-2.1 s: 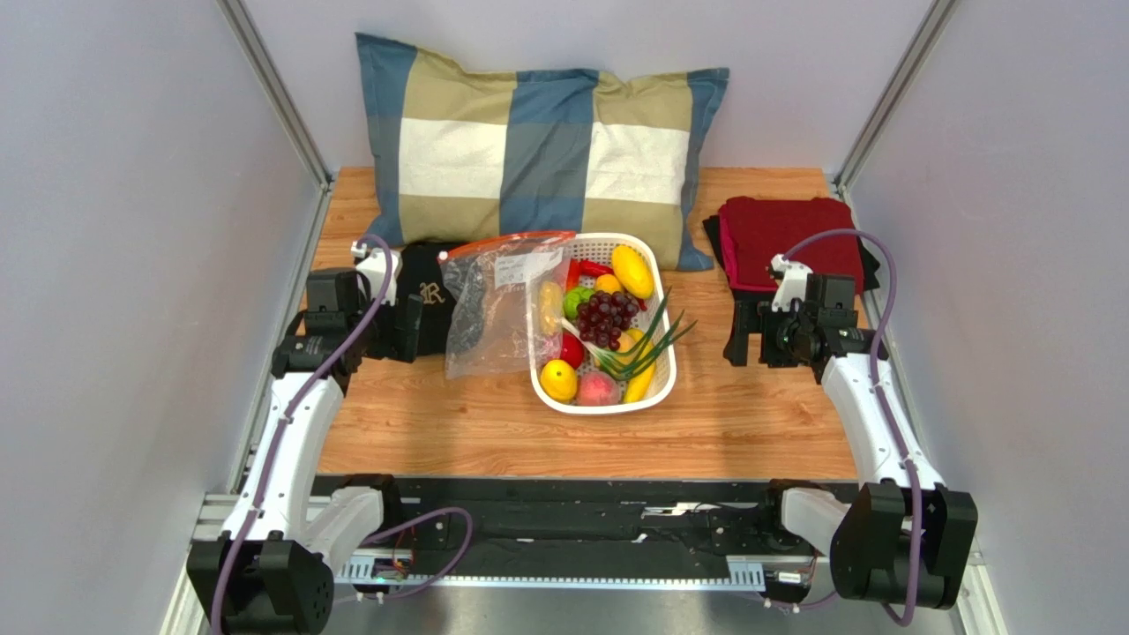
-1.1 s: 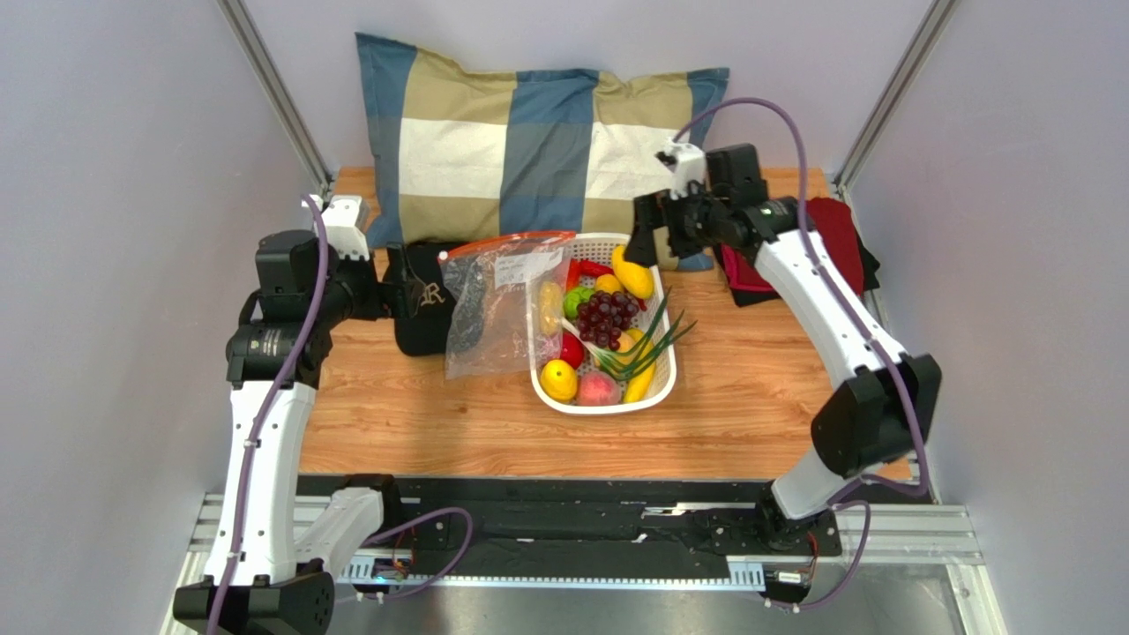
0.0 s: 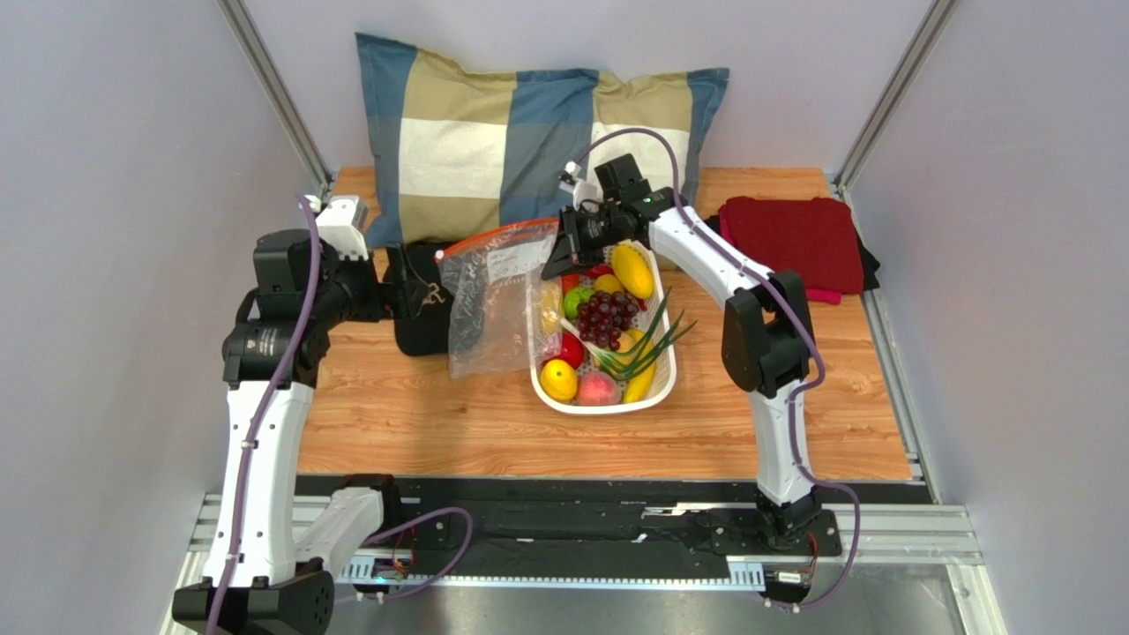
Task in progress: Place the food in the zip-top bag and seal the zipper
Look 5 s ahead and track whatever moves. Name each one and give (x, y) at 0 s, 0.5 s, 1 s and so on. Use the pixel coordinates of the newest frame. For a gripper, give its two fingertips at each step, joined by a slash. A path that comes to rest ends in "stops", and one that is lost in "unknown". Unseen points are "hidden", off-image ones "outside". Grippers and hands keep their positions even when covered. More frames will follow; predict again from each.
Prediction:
clear zip-top bag with orange zipper: (501, 298) (611, 208) (729, 242) (765, 311) (778, 314) (792, 300) (797, 304) (794, 296) (789, 294) (742, 308) (723, 329)
robot's left gripper: (375, 287)/(425, 287) (382, 215)/(430, 223) (520, 225)/(553, 233) (622, 255)/(649, 242) (657, 285)/(678, 272) (681, 297)/(702, 272) (695, 311)/(715, 285) (681, 309)/(701, 281) (722, 306)/(727, 299) (696, 287)/(696, 287) (708, 315)/(708, 315)
robot's right gripper: (545, 274)/(545, 274) (668, 155)/(668, 155) (768, 281)/(768, 281) (793, 320)/(793, 320) (795, 310)/(795, 310) (806, 295)/(806, 295) (804, 293)/(804, 293) (808, 288)/(808, 288) (796, 299)/(797, 298) (737, 385)/(782, 341) (719, 331)/(761, 317)

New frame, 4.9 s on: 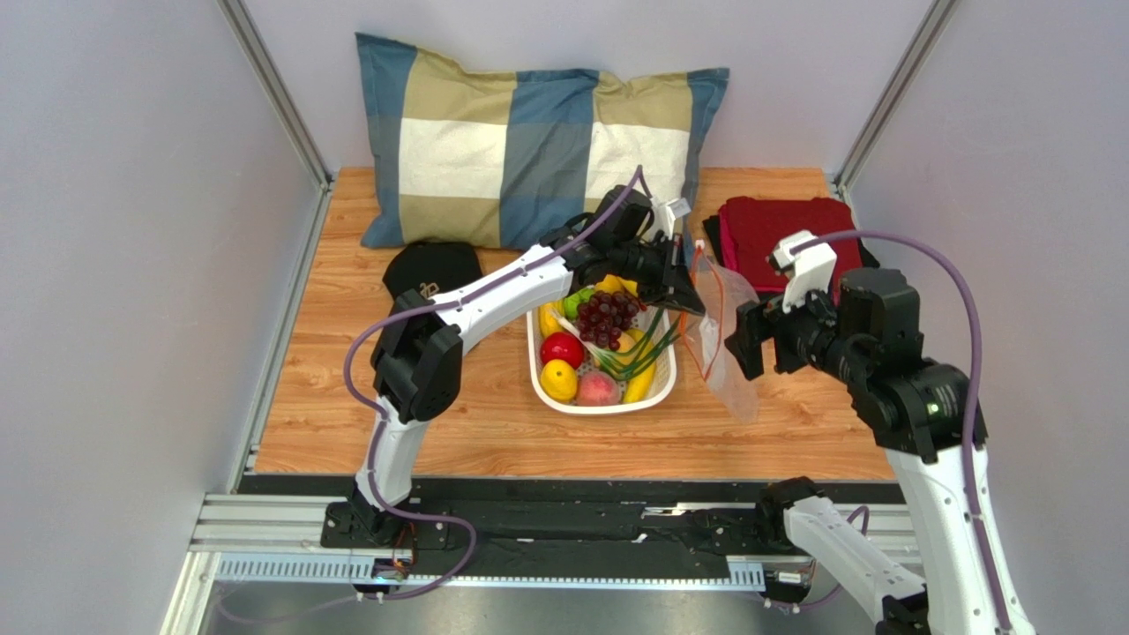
clear zip-top bag with orange zipper: (723, 328) (723, 332) (728, 337) (719, 343) (723, 358) (724, 361) (728, 365) (714, 365) (704, 356) (709, 367) (713, 367)
bunch of purple grapes: (607, 317) (607, 317) (607, 317) (607, 317) (607, 317) (607, 318) (607, 319) (607, 321) (605, 319) (598, 286) (656, 251)
robot's left gripper: (704, 311)/(704, 311) (706, 315)/(706, 315) (709, 323)/(709, 323) (671, 312)/(671, 312) (645, 293)/(673, 303) (584, 273)/(620, 287) (588, 303)/(620, 322) (589, 309)/(611, 323) (599, 304)/(599, 304) (614, 261)/(614, 261) (663, 204)/(663, 204)
robot's right gripper: (728, 341)/(774, 318) (723, 328)/(754, 322) (718, 311)/(732, 310) (769, 326)/(769, 326) (750, 334)/(750, 334) (742, 339)/(742, 339) (738, 337)/(738, 337) (725, 336)/(725, 336) stops

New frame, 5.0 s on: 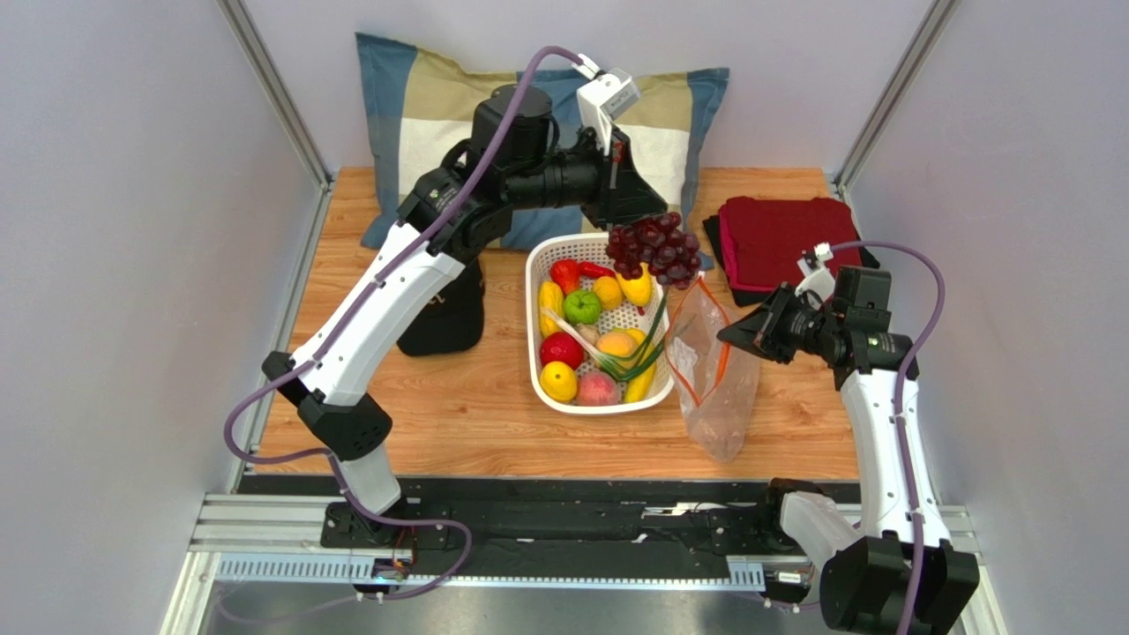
bunch of purple grapes: (654, 249) (699, 300) (672, 347) (684, 360) (714, 386) (713, 380) (713, 378) (713, 377) (710, 379) (705, 385) (695, 392)
green onion: (624, 347) (624, 347) (624, 351) (624, 351) (625, 351) (626, 348) (626, 347) (626, 349) (626, 342) (621, 282) (655, 208)
robot's left gripper: (667, 205)/(667, 205) (716, 267)/(716, 267) (684, 324)/(684, 324) (699, 326)/(713, 333) (617, 274)/(645, 293) (633, 261)/(654, 289) (651, 320)/(675, 342) (658, 334)/(672, 345) (668, 327)/(668, 327) (647, 247)/(647, 247) (650, 177)/(650, 177)
robot's right gripper: (720, 334)/(720, 334) (714, 325)/(714, 325) (716, 315)/(716, 315) (708, 313)/(708, 313) (709, 320)/(709, 320) (748, 337)/(748, 337) (753, 339)/(753, 339) (751, 339)/(751, 339) (743, 337)/(743, 337) (730, 330)/(730, 330) (719, 314)/(719, 314)

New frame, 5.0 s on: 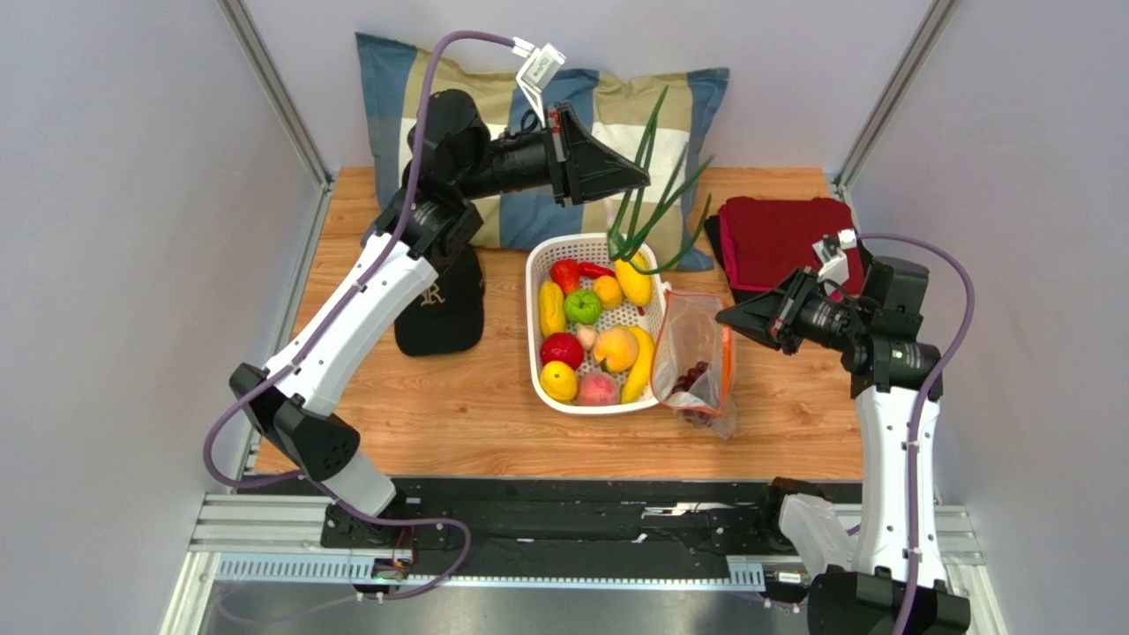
green onion: (651, 205) (737, 292) (743, 341) (746, 363) (745, 346) (722, 326) (702, 338) (681, 359) (673, 356) stops
robot's left gripper: (650, 177)/(650, 177) (735, 256)/(735, 256) (750, 311)/(750, 311) (752, 333)/(752, 333) (753, 321)/(753, 321) (724, 304)/(724, 304) (699, 338)/(699, 338) (692, 345)/(692, 345) (665, 338)/(684, 345) (613, 290)/(640, 304) (634, 359)/(634, 359)

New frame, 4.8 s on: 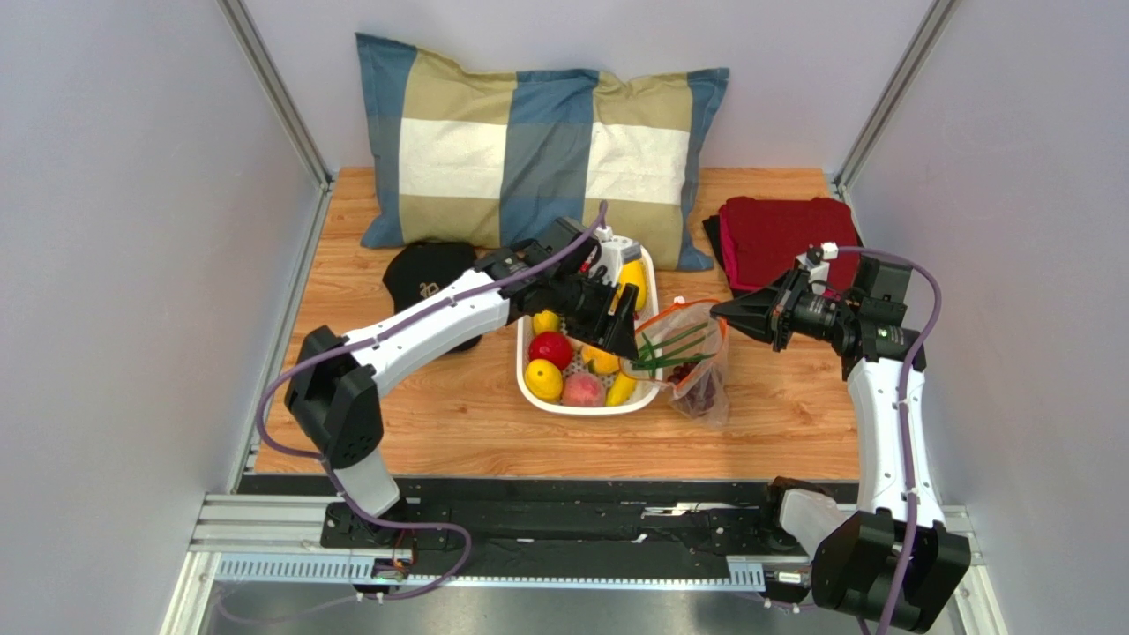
bunch of purple grapes: (697, 388) (686, 379) (678, 392) stops
green onion: (669, 353) (689, 344) stops
yellow lemon: (543, 379) (538, 379) (533, 377) (531, 376) (531, 377) (533, 377) (577, 298) (650, 290) (676, 323) (672, 335) (678, 335)
robot's left gripper: (614, 349)/(637, 358) (654, 325)/(654, 325) (644, 317)/(661, 326) (532, 293)/(555, 328) (524, 342)/(531, 375) (532, 360)/(537, 382) (555, 284)/(561, 312) (666, 261)/(671, 298) (663, 266)/(680, 315) (549, 288)/(573, 323) (556, 357)/(586, 379)
robot's right gripper: (712, 308)/(712, 308) (724, 308)/(724, 308) (736, 328)/(736, 328) (734, 328)/(734, 328) (735, 327)/(735, 327) (733, 326)/(733, 326) (732, 325)/(732, 325) (722, 322)/(722, 322) stops

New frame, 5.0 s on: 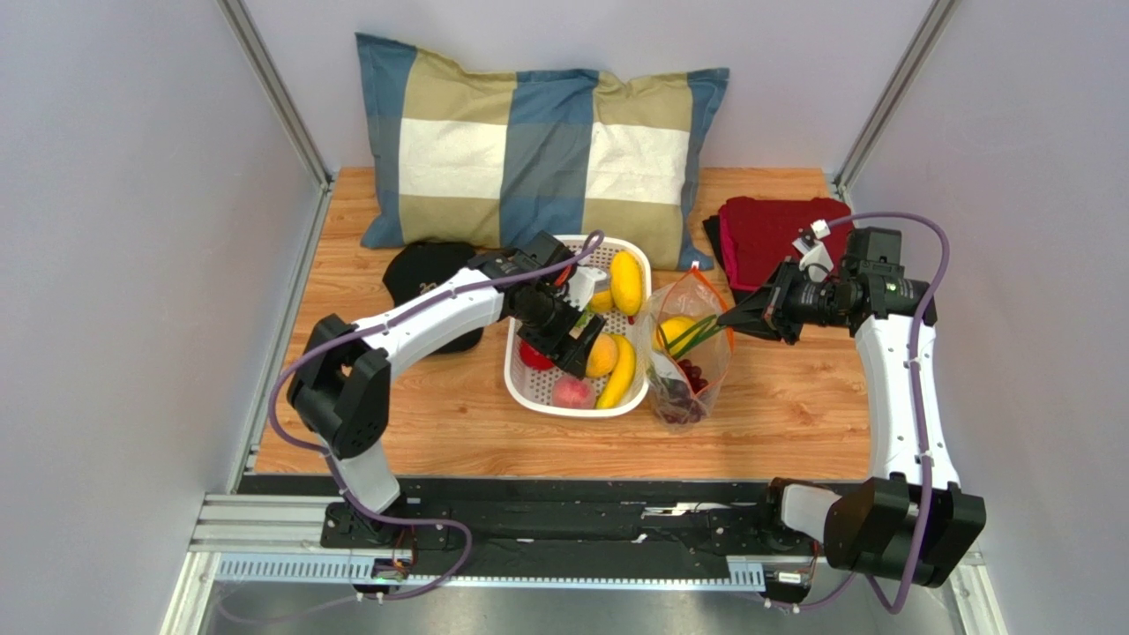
pink peach: (571, 392) (570, 390) (585, 316) (649, 292) (688, 294) (675, 317) (673, 321) (675, 321) (676, 325) (675, 331) (674, 335)
orange fruit with leaf: (596, 355) (600, 355) (595, 358) (595, 358) (595, 358) (595, 358) (599, 345) (609, 290) (660, 289) (704, 328) (695, 343)
robot's left gripper: (554, 355)/(583, 377) (565, 380)/(594, 397) (571, 328)/(596, 347) (679, 209)/(703, 241) (683, 264)/(712, 299) (566, 293)/(591, 331) (587, 332)/(603, 369) (582, 326)/(596, 357) (659, 239)/(676, 278) (690, 307)/(708, 338) (679, 335)/(699, 362)

